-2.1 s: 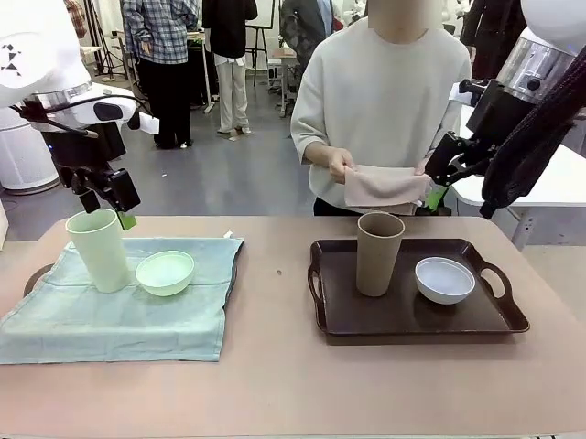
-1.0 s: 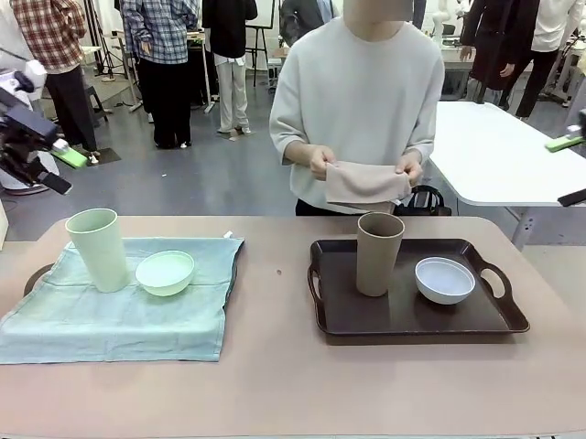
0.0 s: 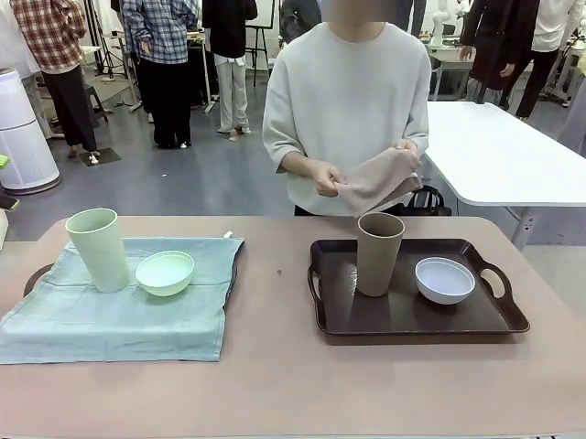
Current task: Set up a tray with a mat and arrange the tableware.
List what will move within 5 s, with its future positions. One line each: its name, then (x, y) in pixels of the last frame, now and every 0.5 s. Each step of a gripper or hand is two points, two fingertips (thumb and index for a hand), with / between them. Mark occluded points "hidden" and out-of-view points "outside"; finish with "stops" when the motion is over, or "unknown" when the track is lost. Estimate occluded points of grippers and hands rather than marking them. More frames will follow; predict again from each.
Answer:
pink cloth mat: (380, 180) (394, 184) (392, 178) (387, 177) (384, 180) (371, 183) (362, 164) (371, 162) (375, 166) (390, 149) (397, 168)
hand on the left: (345, 182)/(338, 187) (370, 151)/(374, 163) (376, 145)/(379, 154) (364, 142)/(371, 157) (355, 141)/(369, 158) (343, 129)/(361, 143) (355, 106)/(369, 112) (361, 100)/(381, 109) (342, 119)/(368, 126) (354, 121)/(363, 134) (365, 138)/(365, 148)
hand on the right: (398, 146)/(407, 152) (393, 138)/(389, 145) (393, 137)/(398, 145) (373, 135)/(373, 143) (381, 144)/(382, 151) (384, 164)/(390, 169) (382, 178)/(377, 191) (398, 159)/(396, 175) (395, 119)/(393, 123) (401, 84)/(397, 90) (408, 111)/(404, 117)
robot's left gripper: (8, 168)/(18, 206) (7, 168)/(17, 206) (8, 169)/(18, 207) (7, 169)/(17, 207) (49, 154)/(53, 184) (119, 157)/(118, 163) (180, 227)/(188, 213) (212, 252)/(222, 233) (210, 249)/(221, 230) (257, 252)/(271, 224) (314, 266)/(326, 234)
robot's right gripper: outside outside outside outside outside (553, 237)/(519, 196) (536, 245)/(489, 219) (533, 246)/(486, 228) (530, 246)/(483, 228) (510, 246)/(464, 232) (494, 271)/(449, 259)

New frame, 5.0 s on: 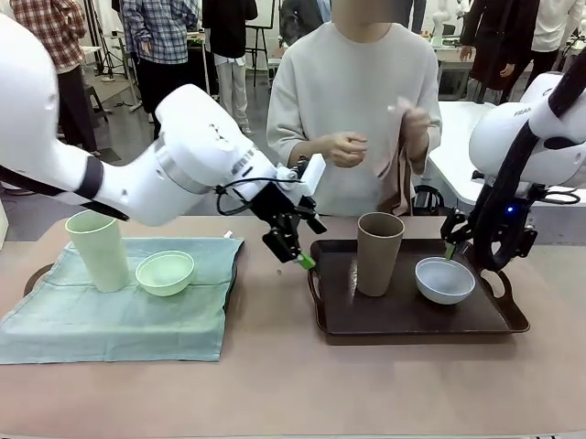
brown cup: (378, 254) (378, 254) (378, 254) (378, 254) (378, 254) (378, 254) (381, 256) (387, 259) (392, 262) stops
pink cloth mat: (397, 168) (379, 183) (371, 185) (371, 187) (368, 188) (365, 190) (368, 191) (375, 193) (382, 195) (380, 184) (384, 160)
hand on the left: (365, 138)/(365, 148) (379, 126)/(375, 143) (377, 139)/(373, 150) (376, 142)/(376, 152) (369, 148)/(368, 155) (367, 149)/(364, 158) (355, 148)/(351, 158) (335, 147)/(331, 156) (315, 145)/(311, 155) (306, 131)/(313, 143) (307, 93)/(317, 103)
hand on the right: (408, 111)/(404, 117) (390, 134)/(389, 145) (379, 134)/(384, 146) (384, 143)/(387, 154) (377, 151)/(382, 158) (375, 152)/(381, 161) (392, 152)/(400, 160) (422, 150)/(431, 158) (452, 149)/(462, 155) (455, 136)/(466, 145) (483, 105)/(476, 112)
robot's left gripper: (314, 266)/(326, 234) (340, 254)/(337, 227) (341, 254)/(338, 227) (342, 265)/(338, 239) (353, 265)/(349, 240) (357, 276)/(354, 252) (370, 284)/(369, 260) (380, 293)/(381, 267) (396, 295)/(397, 268) (405, 284)/(405, 276) (401, 285)/(401, 270)
robot's right gripper: (494, 271)/(449, 259) (491, 283)/(446, 274) (491, 283)/(447, 274) (482, 279)/(440, 270) (480, 282)/(439, 273) (479, 282)/(437, 274) (477, 283)/(435, 275) (479, 288)/(437, 279) (493, 296)/(451, 289) (476, 299)/(465, 297) (473, 298)/(465, 297)

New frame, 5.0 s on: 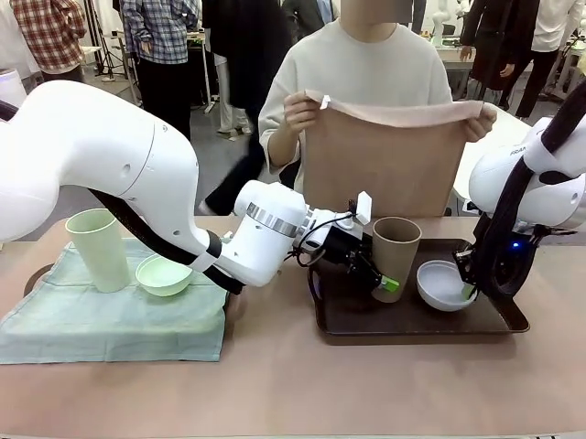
brown cup: (394, 259) (392, 257) (385, 237) (388, 186) (389, 174) stops
pale blue bowl: (447, 285) (446, 288) (450, 265) (482, 216) stops
pink cloth mat: (384, 160) (389, 149) (385, 152) (387, 153) (389, 151) (400, 212) (409, 260) (415, 286) (414, 293) (414, 300) (414, 303)
hand on the left: (307, 93)/(317, 103) (304, 74)/(313, 86) (301, 80)/(309, 91) (300, 81)/(309, 92) (304, 72)/(313, 85) (311, 173)/(314, 185) (321, 255)/(317, 263) (325, 288)/(317, 293) (320, 264)/(311, 273) (314, 240)/(306, 252) (308, 203)/(303, 213)
hand on the right: (483, 105)/(476, 112) (486, 78)/(477, 86) (482, 81)/(472, 90) (483, 82)/(473, 90) (492, 72)/(482, 80) (512, 177)/(512, 188) (529, 257)/(539, 264) (526, 284)/(541, 287) (497, 259)/(508, 264) (467, 233)/(475, 241) (438, 196)/(445, 204)
robot's left gripper: (401, 285)/(401, 270) (399, 287)/(398, 264) (391, 270)/(386, 247) (394, 225)/(386, 198) (395, 212)/(385, 184) stops
robot's right gripper: (473, 298)/(465, 297) (470, 295)/(468, 295) (471, 280)/(469, 279) (508, 229)/(505, 228) (509, 224)/(506, 223) stops

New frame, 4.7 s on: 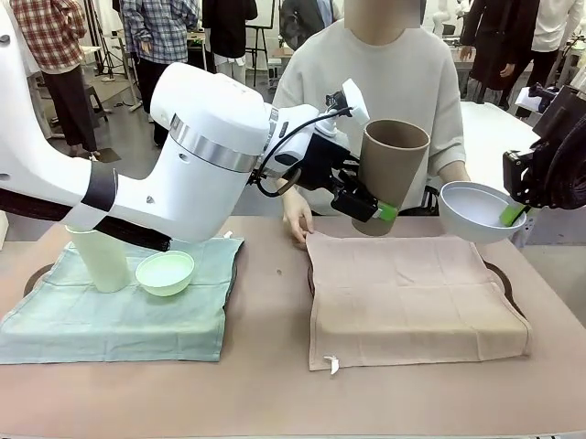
brown cup: (389, 176) (388, 177) (379, 189) (370, 209) (375, 227) (374, 232) (382, 247) (385, 252) stops
pale blue bowl: (482, 212) (481, 213) (471, 223) (451, 244) (451, 252) (449, 262) (440, 271) (435, 279) stops
hand on the left: (311, 230)/(304, 243) (304, 198)/(300, 207) (293, 217)/(287, 225) outside outside outside outside outside outside outside outside
hand on the right: (455, 223)/(462, 232) (427, 192)/(433, 200) (409, 214)/(414, 224) (422, 219)/(427, 228) (419, 219)/(425, 228) (409, 217)/(414, 227) (395, 211)/(398, 223) (390, 212)/(393, 224) stops
robot's left gripper: (396, 214)/(386, 186) (396, 214)/(386, 186) (384, 225)/(375, 200) (383, 240)/(376, 219) (386, 257)/(381, 234) (383, 261)/(379, 238) (389, 279)/(388, 254) (390, 282)/(390, 255) (390, 282)/(390, 252) (386, 280)/(384, 253) (362, 286)/(358, 263)
robot's right gripper: (509, 224)/(507, 223) (509, 224)/(507, 223) (498, 233)/(495, 233) (473, 255)/(471, 254) (475, 258)/(473, 258) (474, 272)/(472, 271) (462, 278)/(461, 278) (459, 287)/(453, 285) (465, 286)/(448, 283) (481, 275)/(443, 270) (505, 261)/(462, 256)

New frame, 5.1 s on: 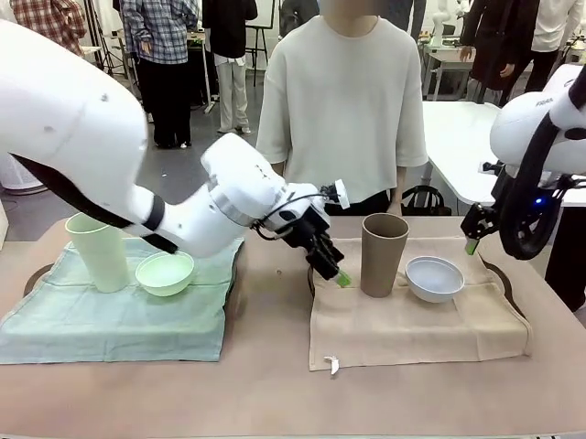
hand on the left: outside outside (283, 218)/(277, 228) (281, 218)/(276, 228) outside outside (264, 219)/(258, 230) stops
hand on the right: (387, 212)/(392, 224) (387, 212)/(392, 224) (387, 212)/(392, 224) (386, 212)/(390, 224) (380, 213)/(384, 224) (372, 213)/(376, 224) stops
robot's left gripper: (353, 286)/(349, 263) (294, 243)/(272, 226) (261, 226)/(224, 215) (258, 225)/(219, 214) (259, 226)/(221, 215) (259, 226)/(221, 215) (205, 220)/(168, 217) (116, 180)/(83, 192) (23, 162)/(11, 199) outside outside
robot's right gripper: (511, 259)/(467, 254) (532, 246)/(484, 242) (532, 247)/(484, 243) (531, 245)/(484, 241) (531, 245)/(484, 241) (531, 245)/(484, 241) (546, 245)/(498, 239) (556, 247)/(517, 225) outside/(567, 206) outside/(577, 211) outside

